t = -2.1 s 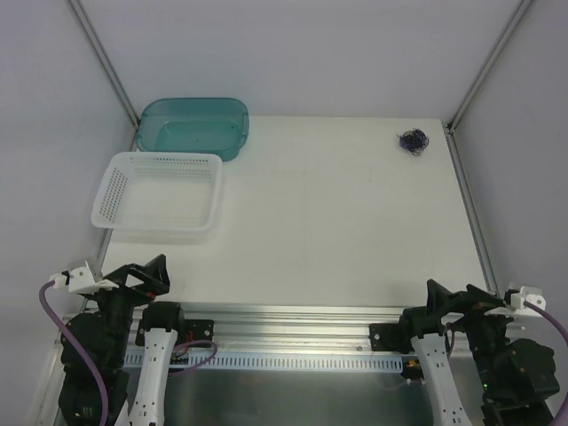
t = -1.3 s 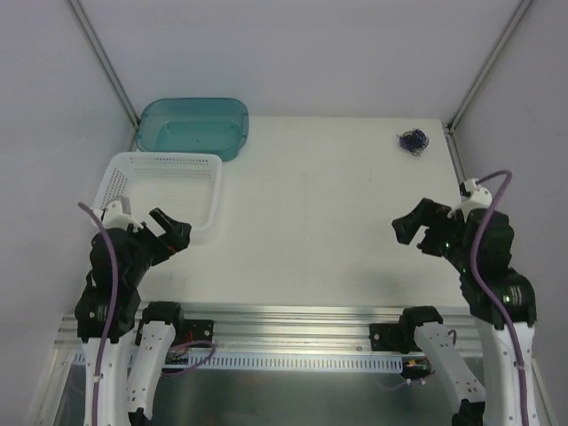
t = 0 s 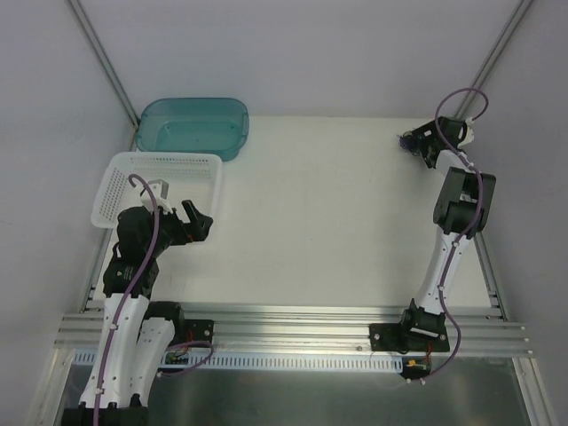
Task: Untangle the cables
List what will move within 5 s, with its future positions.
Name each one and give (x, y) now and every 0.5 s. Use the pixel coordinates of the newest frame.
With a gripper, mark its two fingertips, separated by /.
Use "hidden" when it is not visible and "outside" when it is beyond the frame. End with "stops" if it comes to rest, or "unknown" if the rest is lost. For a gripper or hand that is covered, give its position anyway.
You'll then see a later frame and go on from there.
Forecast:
tangled bundle of dark cables: (413, 141) (405, 146) (344, 185) (311, 256) (309, 263) (308, 262) (307, 263) (311, 258) (321, 252) (332, 251) (331, 253)
thin dark cable: (413, 141) (405, 146) (344, 185) (311, 256) (309, 263) (308, 262) (307, 263) (311, 258) (321, 252) (332, 251) (331, 253)
thin dark cable: (413, 141) (405, 146) (344, 185) (311, 256) (309, 263) (308, 262) (307, 263) (309, 260) (311, 257) (319, 256) (322, 257)
thin dark cable: (413, 141) (405, 146) (344, 185) (311, 256) (309, 263) (308, 262) (307, 263) (311, 258) (321, 252) (332, 251) (331, 253)
robot's left gripper: (182, 221)/(211, 218) (185, 221)/(213, 219) (199, 225)/(224, 225) (235, 242)/(257, 247) (270, 261)/(298, 264) (294, 270)/(311, 271) (293, 276)/(293, 276) (294, 275)/(295, 275) (290, 261)/(291, 262) (268, 267)/(271, 267) (266, 271)/(286, 272)
robot's right gripper: (414, 134)/(424, 154) (409, 145)/(410, 146) (346, 182)/(346, 182) (304, 257)/(313, 257) (328, 248)/(351, 246) (330, 257)/(353, 254) (317, 265)/(335, 263) (312, 264)/(312, 264) (337, 252)/(337, 252) stops

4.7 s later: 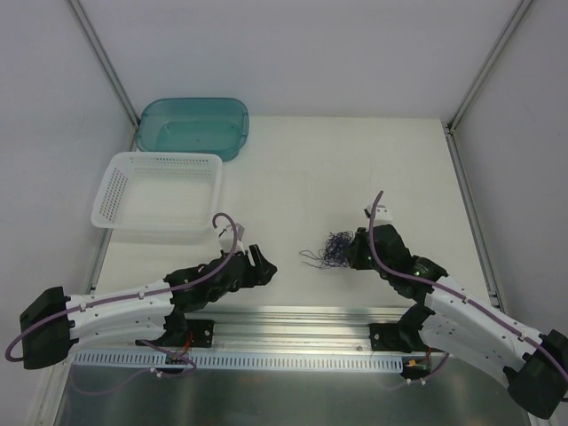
tangled bundle of dark cables: (335, 250) (328, 255) (323, 257) (321, 258) (325, 254) (334, 254) (338, 256) (333, 259) (329, 260) stops
thin dark cable: (335, 250) (328, 255) (323, 257) (321, 258) (325, 254) (335, 254) (340, 256) (335, 259) (331, 260) stops
thin dark cable: (324, 256) (321, 258) (319, 260) (317, 261) (314, 259) (305, 257) (299, 259) (300, 265) (298, 269) (295, 272) (295, 274)
thin dark cable: (335, 250) (328, 255) (323, 257) (321, 258) (325, 254) (334, 254) (338, 256) (333, 259) (329, 260) stops
robot's left gripper: (258, 268)/(275, 267) (276, 268)/(295, 272) (298, 265)/(309, 273) (299, 276)/(303, 279) (293, 261)/(294, 261) (263, 259)/(264, 259) (253, 255)/(253, 255) (263, 271)/(270, 271) (282, 252)/(299, 261) (299, 266)/(308, 272) (305, 269)/(305, 269)
robot's right gripper: (345, 251)/(345, 251) (338, 253)/(338, 253) (331, 258)/(331, 258) (331, 258)/(331, 258) (337, 256)/(337, 256) (360, 254)/(360, 254) (379, 240)/(379, 240) (345, 254)/(363, 252) (336, 256)/(354, 251) (329, 261)/(347, 255) (323, 259)/(341, 255)

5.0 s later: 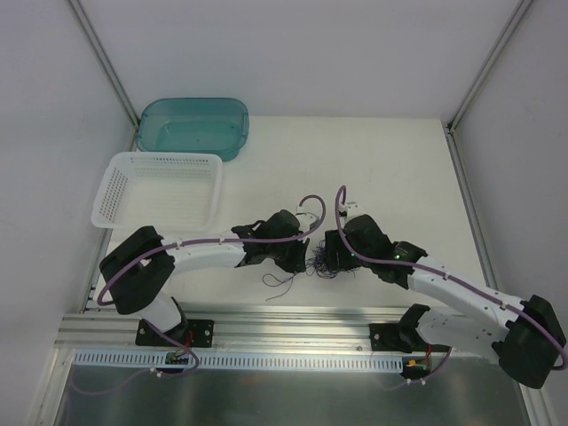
tangled bundle of dark cables: (327, 260) (317, 258) (304, 256) (290, 253) (284, 251) (288, 252) stops
thin dark cable: (328, 260) (322, 258) (329, 245) (344, 226) (386, 198) (386, 211) (368, 217) (351, 225) (343, 229) (322, 193) (278, 145)
thin dark cable: (295, 274) (285, 273) (274, 271) (262, 269) (258, 269) (261, 271) stops
thin dark cable: (327, 260) (317, 258) (304, 256) (290, 253) (284, 251) (288, 252) stops
robot's left gripper: (305, 269)/(305, 269) (295, 261)/(296, 261) (273, 245)/(274, 246) (253, 250)/(254, 250) (249, 260)/(250, 260) (250, 258)/(257, 257) (267, 235)/(292, 245) (306, 201)/(326, 228) (336, 213)/(339, 218) (330, 177)/(331, 178) (272, 103)/(273, 103)
robot's right gripper: (323, 259)/(341, 255) (334, 258)/(334, 258) (369, 242)/(369, 242) (402, 215)/(402, 215) (427, 172)/(427, 172) (398, 216)/(398, 216) (388, 210)/(388, 210) (365, 208)/(365, 208) (352, 210)/(352, 210) (347, 230)/(366, 216) (354, 255)/(374, 238)

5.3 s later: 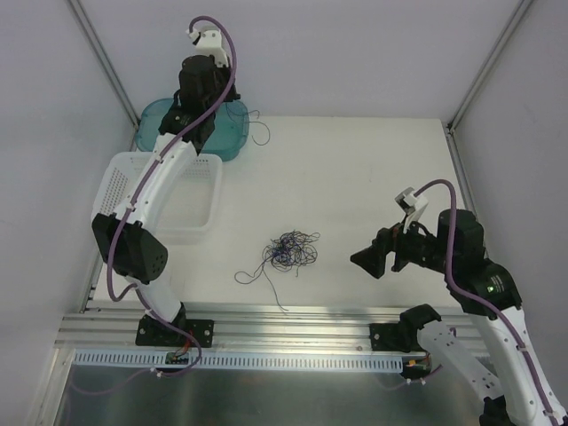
tangled bundle of dark cables: (290, 252) (290, 252) (290, 252) (290, 252) (290, 252) (288, 250) (302, 233) (365, 224) (363, 234) (360, 243) (360, 243)
thin dark cable: (248, 120) (222, 121) (205, 127) (199, 130) stops
thin dark cable: (264, 273) (264, 273) (264, 273) (264, 273) (264, 273) (262, 273) (275, 247) (291, 243) (285, 247) stops
thin dark cable: (290, 252) (290, 252) (290, 252) (290, 252) (290, 252) (288, 250) (302, 233) (365, 224) (363, 234) (360, 243) (360, 243)
robot's left gripper: (234, 76)/(234, 76) (194, 89)/(196, 88) (185, 110)/(213, 100) (241, 170)/(269, 175) (258, 244)/(283, 256) (268, 255)/(275, 259) (257, 227)/(258, 227) (241, 225)/(242, 225) (242, 239)/(244, 239) (245, 242)/(270, 250) (296, 227)/(316, 242)
robot's right gripper: (352, 256)/(372, 241) (346, 260)/(367, 249) (345, 257)/(368, 248) (330, 256)/(352, 248) (304, 254)/(324, 249) (291, 255)/(308, 251) (325, 239)/(325, 239) (403, 213)/(403, 213) (386, 217)/(394, 219) (368, 230)/(394, 235) (358, 232)/(388, 236)

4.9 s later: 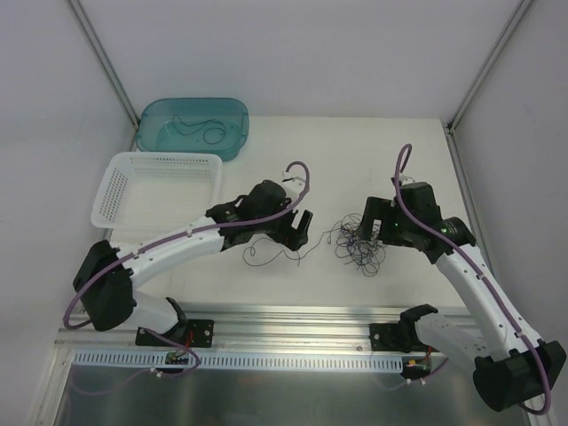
tangled bundle of dark cables: (360, 243) (360, 243) (360, 246) (361, 246) (393, 229) (410, 222) (385, 241) (371, 252) stops
thin dark cable: (286, 249) (286, 249) (285, 251) (283, 254) (269, 245) (255, 221) (253, 187) (247, 139) (220, 94) (205, 118) (200, 130)
thin dark cable: (360, 243) (360, 243) (360, 246) (361, 246) (393, 229) (410, 222) (385, 241) (371, 252) stops
robot's left gripper: (285, 225)/(307, 240) (309, 235)/(323, 246) (315, 250)/(316, 251) (304, 255)/(305, 256) (269, 230)/(270, 230) (244, 215)/(245, 215) (256, 176)/(257, 176) (248, 94)/(249, 94) (212, 48)/(213, 48) (191, 85)/(192, 85) (183, 113)/(184, 113)
robot's right gripper: (358, 232)/(388, 236) (357, 234)/(386, 239) (349, 225)/(377, 232) (342, 234)/(365, 241) (394, 222)/(394, 222) (423, 203)/(423, 203) (374, 234)/(383, 238) (354, 227)/(383, 232) (353, 237)/(381, 240) (348, 239)/(375, 242) (347, 238)/(375, 241)

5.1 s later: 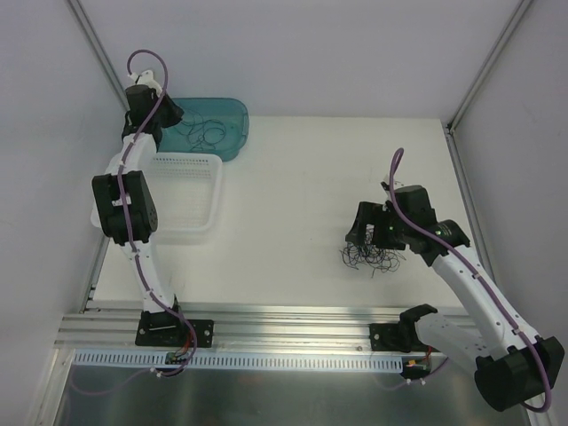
tangled bundle of dark cables: (371, 252) (371, 252) (371, 252) (361, 252) (336, 251) (315, 247) (315, 247) (310, 248) (301, 247) (283, 245) (277, 246)
thin dark cable: (371, 252) (371, 252) (371, 252) (361, 252) (336, 250) (317, 244) (317, 244) (313, 244) (323, 235) (342, 214) (371, 174)
robot's left gripper: (182, 110)/(182, 110) (176, 97)/(182, 95) (173, 116)/(195, 105) (236, 165)/(260, 166) (244, 230)/(267, 232) (270, 236)/(297, 238) (289, 248)/(311, 249) (294, 255)/(296, 255) (294, 255)/(296, 255) (272, 252)/(273, 252) (260, 252)/(262, 252)
robot's right gripper: (348, 238)/(375, 241) (348, 240)/(375, 242) (356, 240)/(386, 244) (354, 250)/(380, 255) (296, 249)/(320, 246) (332, 230)/(354, 231) (338, 229)/(352, 230) (327, 232)/(336, 232) (325, 234)/(327, 234) (356, 217)/(356, 217) (399, 166)/(399, 166)

